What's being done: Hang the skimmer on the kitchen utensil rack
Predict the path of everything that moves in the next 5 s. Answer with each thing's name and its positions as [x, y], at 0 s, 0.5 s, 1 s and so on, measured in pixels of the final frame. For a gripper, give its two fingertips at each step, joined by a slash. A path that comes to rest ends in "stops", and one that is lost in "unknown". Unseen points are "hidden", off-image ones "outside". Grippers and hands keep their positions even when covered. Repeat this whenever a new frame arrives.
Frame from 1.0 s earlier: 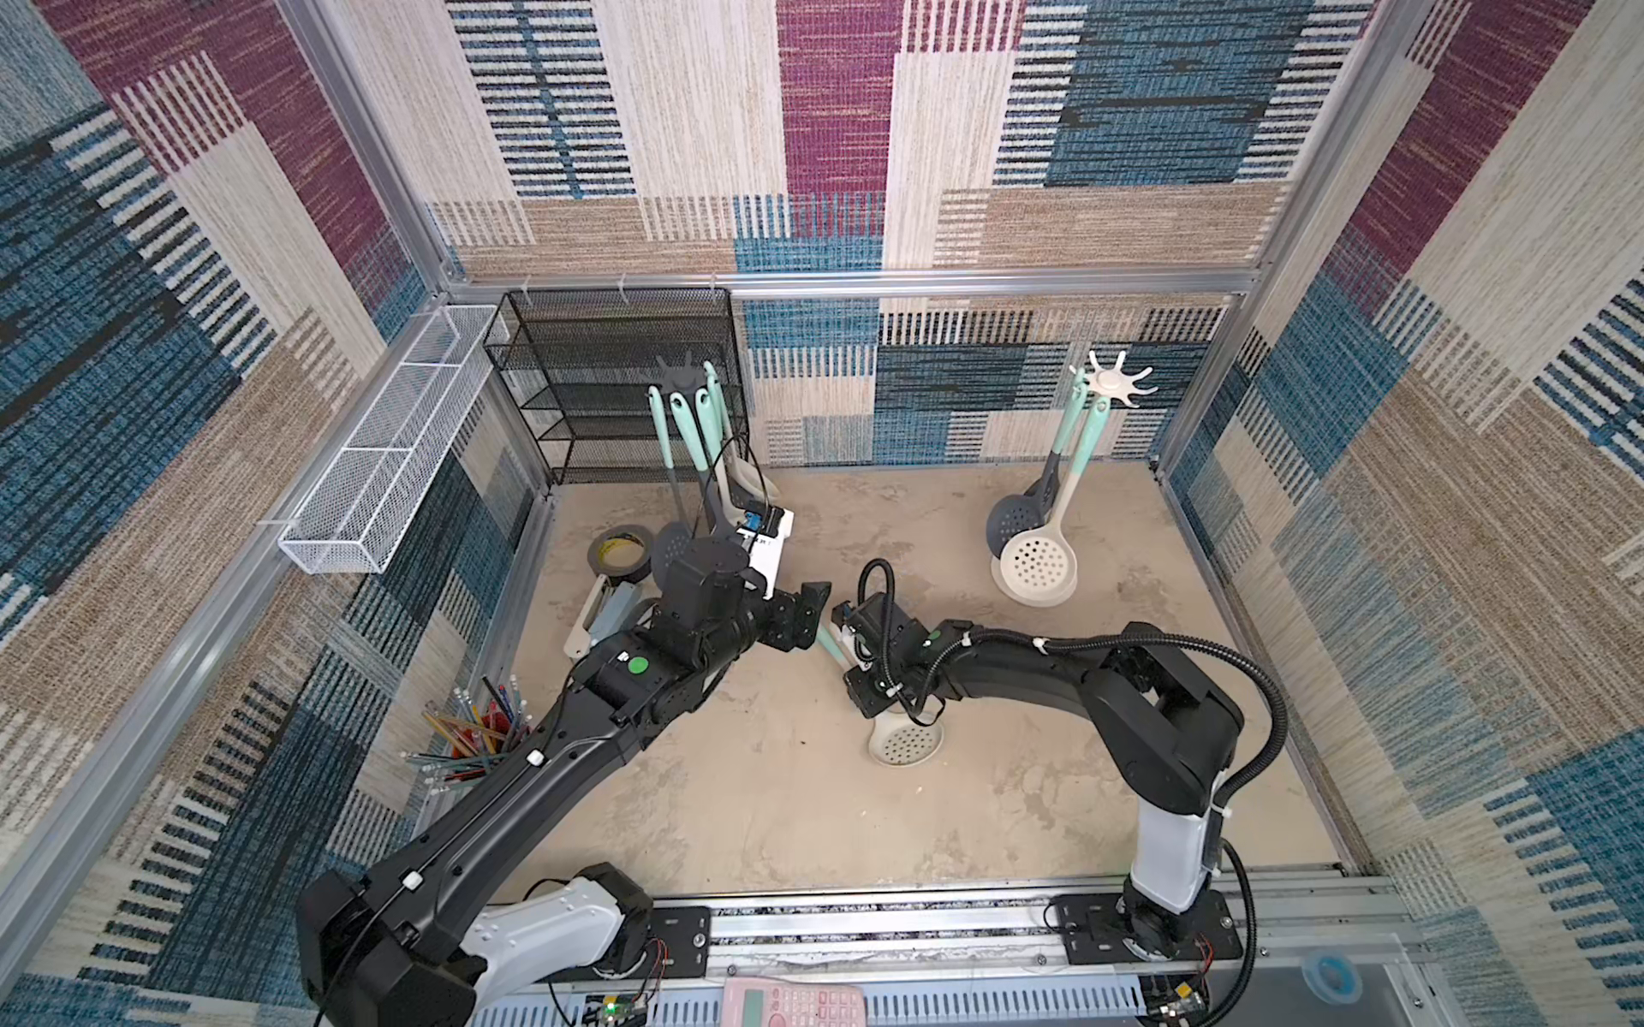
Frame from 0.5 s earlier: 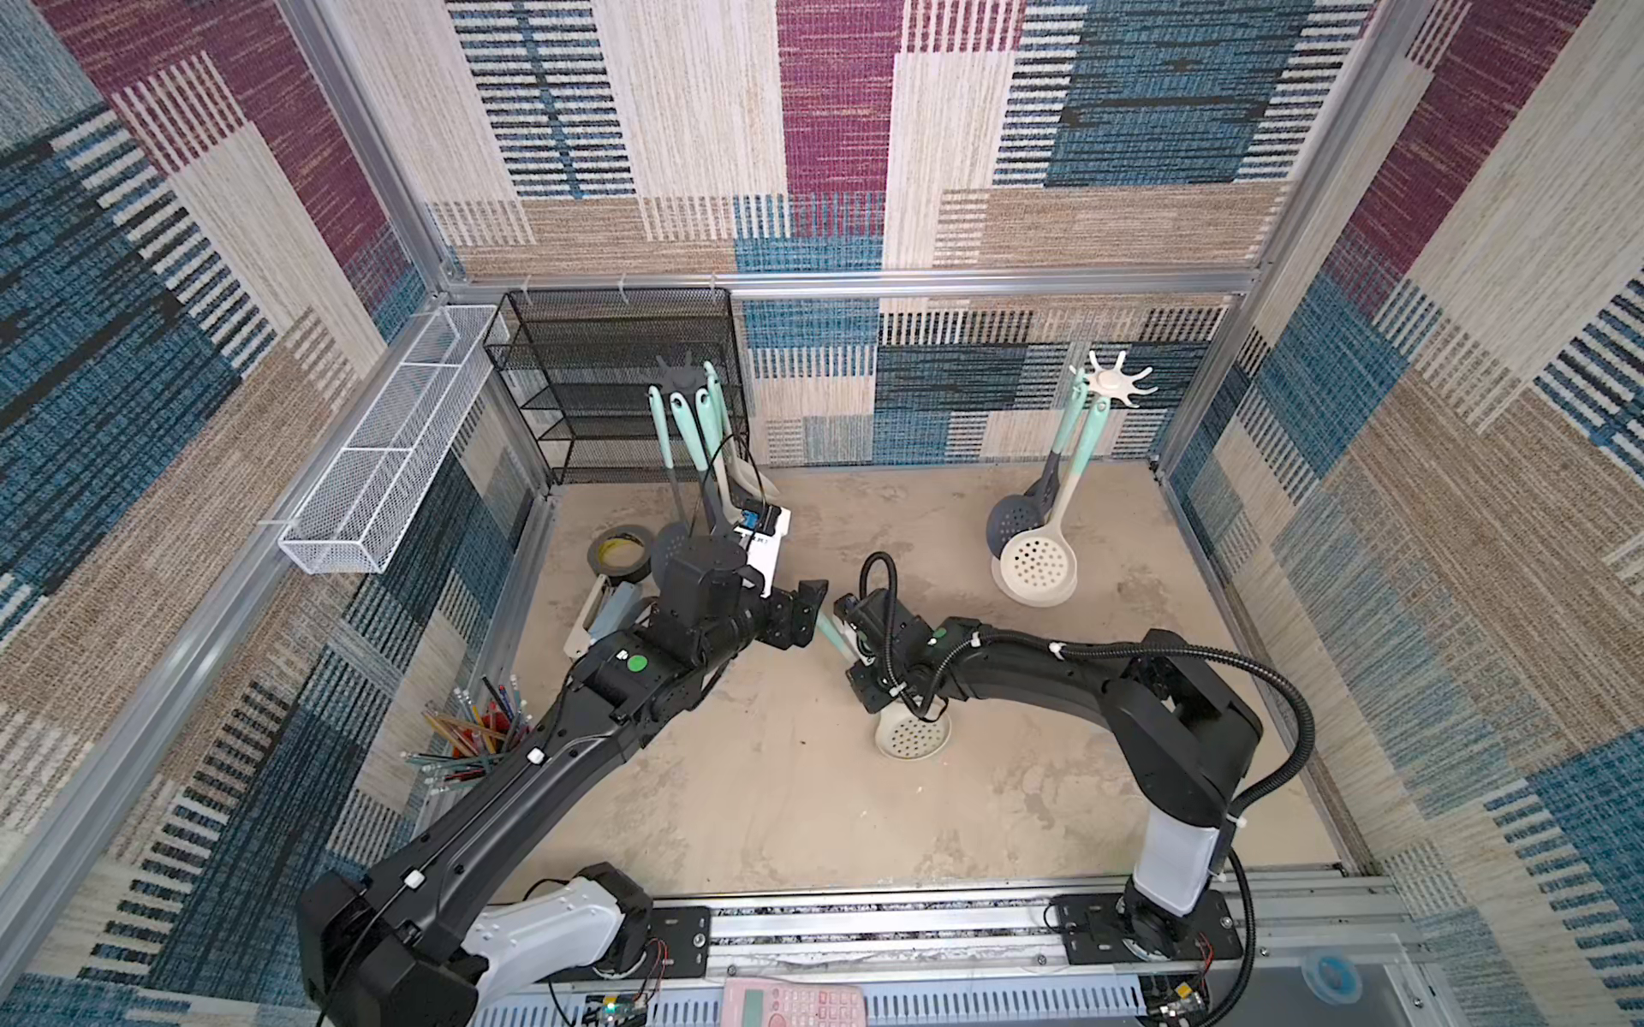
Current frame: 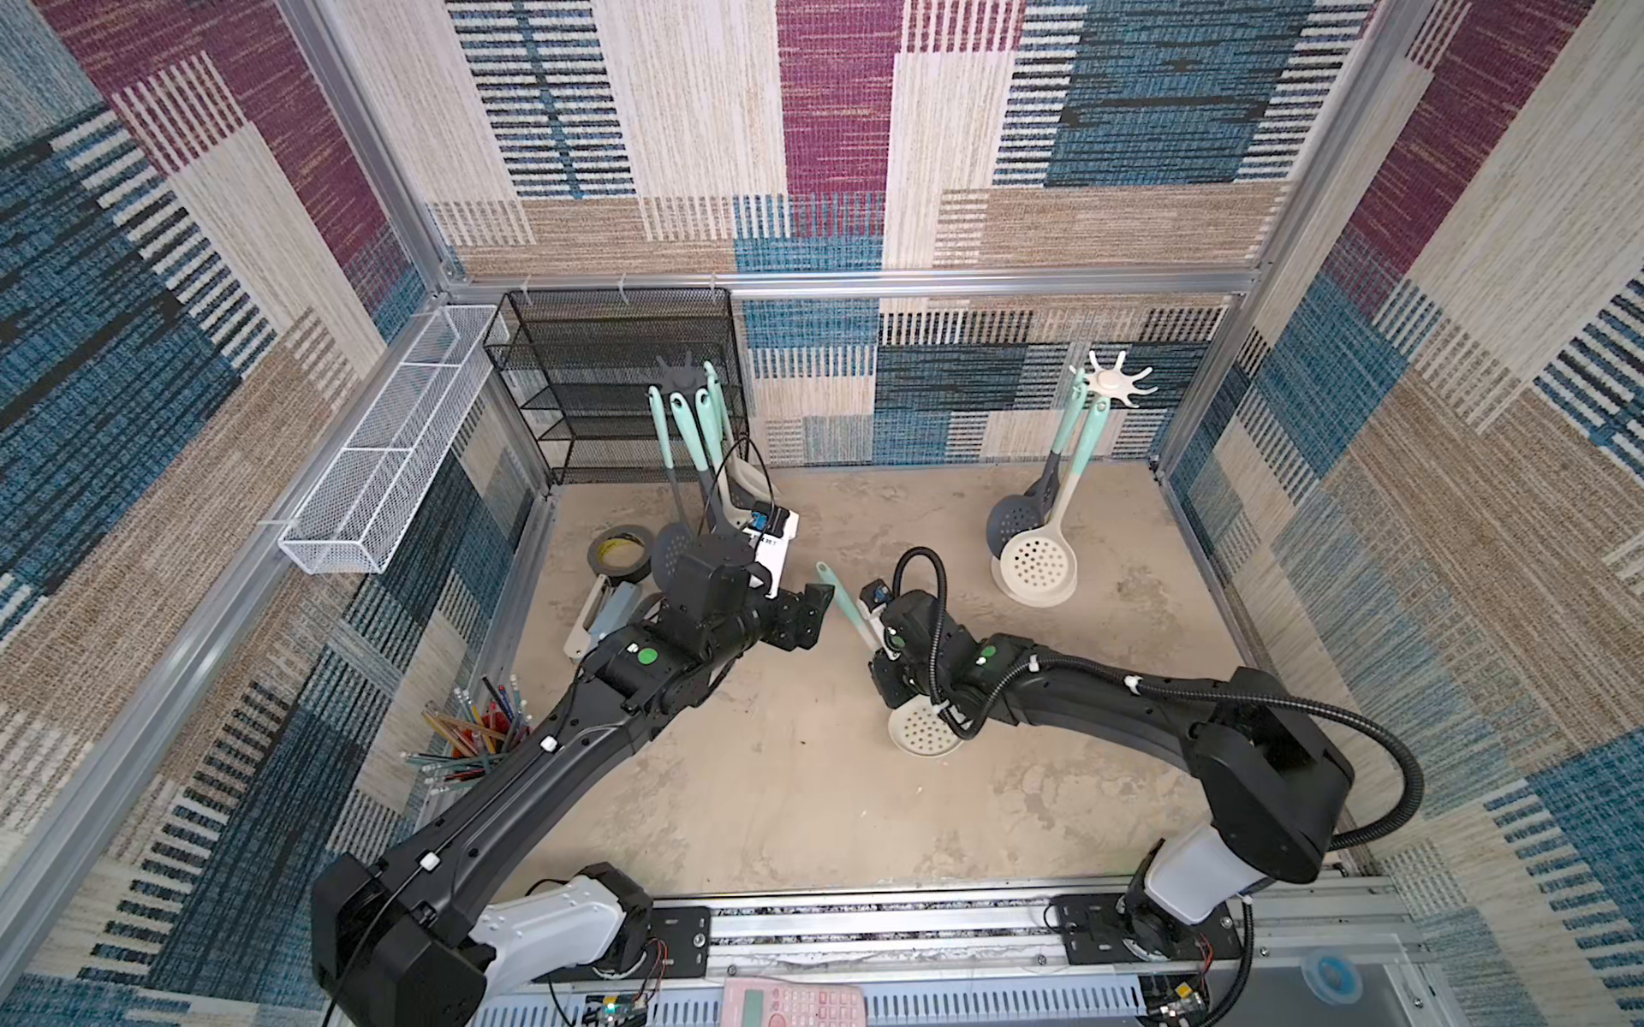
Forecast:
cream skimmer with mint handle: [889, 670] [927, 624] [1028, 560] [1099, 541] [1125, 541] [1127, 544] [1125, 546] [1115, 537] [1098, 524] stops
robot's left gripper: [776, 572]/[831, 591] [798, 574]/[850, 602] [821, 574]/[870, 611] [836, 579]/[880, 620] [845, 585]/[884, 632] [848, 585]/[886, 634] [849, 585]/[886, 634] [848, 585]/[885, 635] [847, 585]/[884, 635] [839, 581]/[880, 633] [791, 564]/[850, 609]
robot's right gripper: [877, 661]/[884, 657] [904, 608]/[911, 605] [1023, 543]/[1031, 541] [1101, 521]/[1111, 521] [1119, 531]/[1128, 531] [1122, 537]/[1130, 536] [1121, 540]/[1129, 539] [1109, 526]/[1117, 526] [1097, 525]/[1113, 525] [1100, 508]/[1156, 509] [1120, 511]/[1196, 517]

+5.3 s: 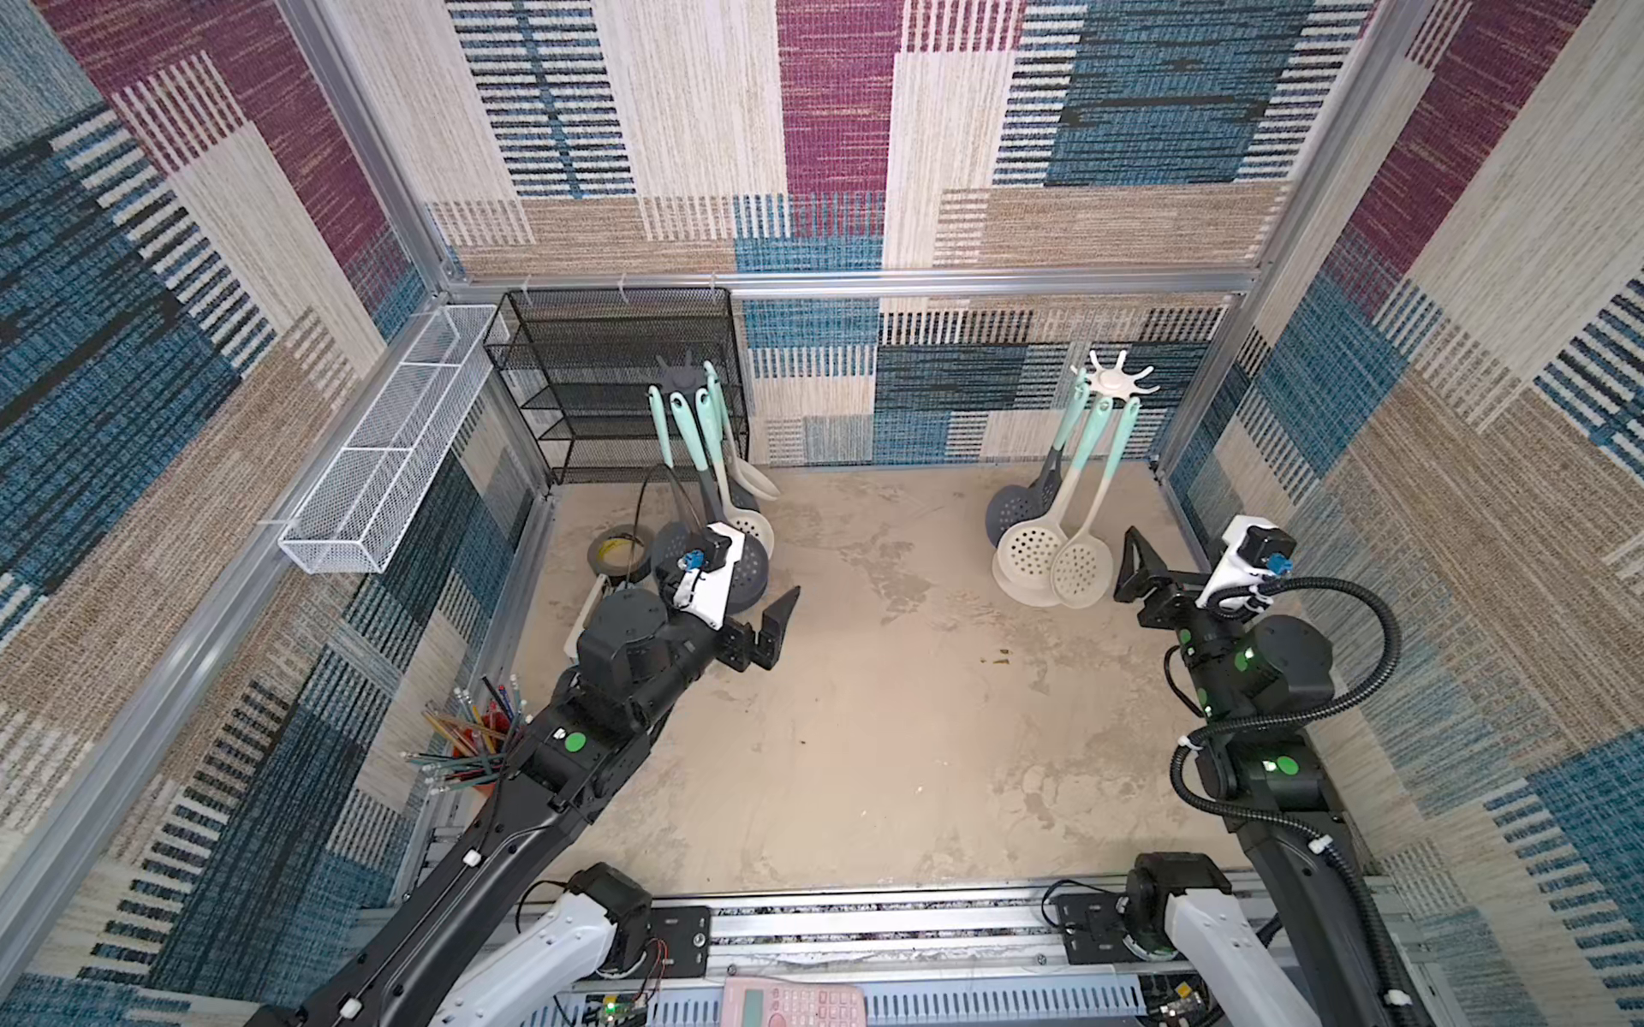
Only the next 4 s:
robot's left gripper: [721, 553]/[793, 589] [632, 632]/[707, 641] [618, 653]/[685, 651] [615, 627]/[681, 624] stops
robot's right gripper: [1132, 532]/[1210, 541] [1113, 590]/[1182, 604] [1102, 617]/[1170, 633] [1090, 617]/[1157, 630] [1087, 601]/[1153, 612] [1067, 594]/[1131, 598] stops

